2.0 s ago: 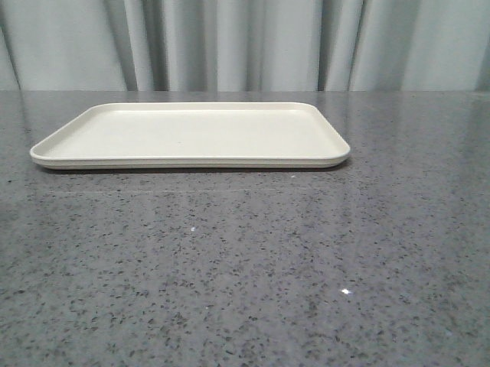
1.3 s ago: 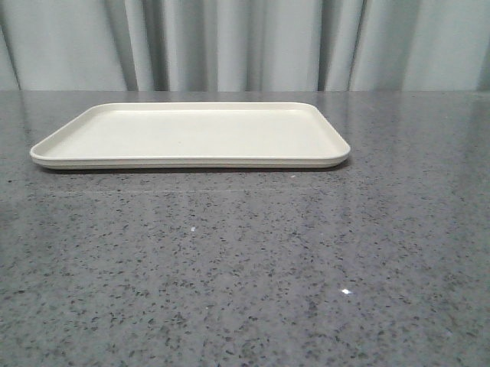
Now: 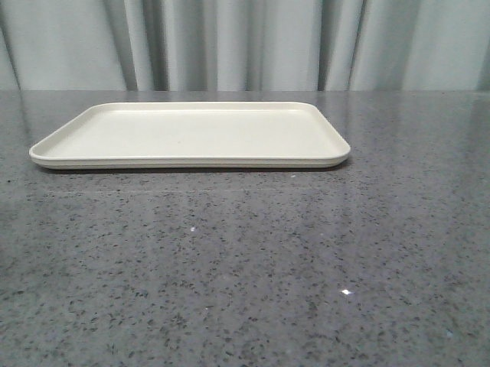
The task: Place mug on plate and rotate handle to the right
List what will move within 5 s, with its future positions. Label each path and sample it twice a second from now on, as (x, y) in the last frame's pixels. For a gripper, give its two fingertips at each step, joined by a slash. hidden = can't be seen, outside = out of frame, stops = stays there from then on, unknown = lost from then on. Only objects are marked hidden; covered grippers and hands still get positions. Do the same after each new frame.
white smiley mug with black handle: hidden hidden hidden hidden hidden hidden hidden hidden (30, 24) (136, 48) (159, 71)
left gripper: outside outside outside outside outside outside outside outside outside (81, 18)/(91, 15) (108, 46)/(119, 43)

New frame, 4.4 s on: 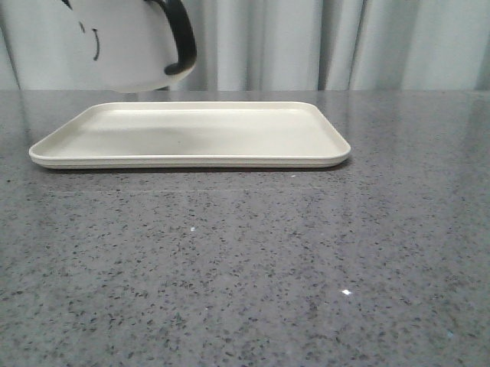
white smiley mug with black handle: (131, 43) (154, 67) (177, 90) (191, 105) stops
left gripper: (76, 13)/(86, 10) (103, 40)/(113, 38) (130, 68)/(141, 65) (146, 84)/(158, 82) (143, 77)/(171, 74) (139, 67)/(191, 63) outside outside outside outside outside

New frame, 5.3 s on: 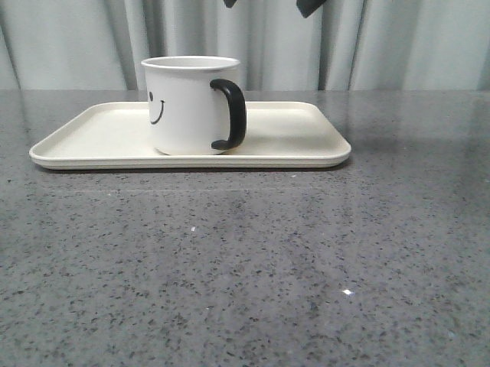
white smiley mug with black handle: (194, 106) (194, 106) (194, 106) (194, 106) (190, 105) (201, 76) (215, 39) (207, 53) (200, 65) (197, 68) (200, 82)
right gripper: (229, 7)/(305, 17) (210, 37)/(284, 47) (191, 68)/(264, 77) (187, 73)/(255, 81) (211, 74)/(235, 76) outside outside outside (202, 28)/(210, 25) (198, 32)/(206, 29) (198, 45)/(206, 42)

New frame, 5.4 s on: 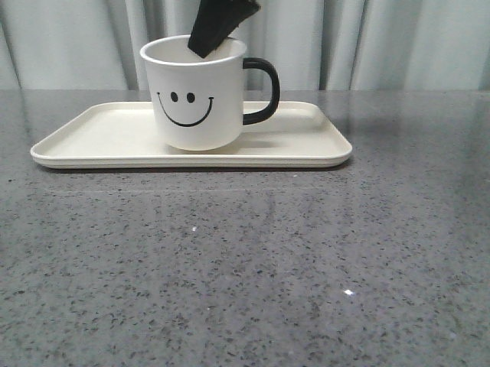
white smiley mug with black handle: (202, 93) (199, 92) (198, 92) (202, 99) (198, 102) (194, 106) stops
right gripper: (198, 56)/(207, 53) (195, 56)/(204, 53) (194, 55)/(203, 52) (199, 64)/(207, 61) (197, 69)/(205, 66) (189, 73)/(203, 67) outside outside outside outside outside

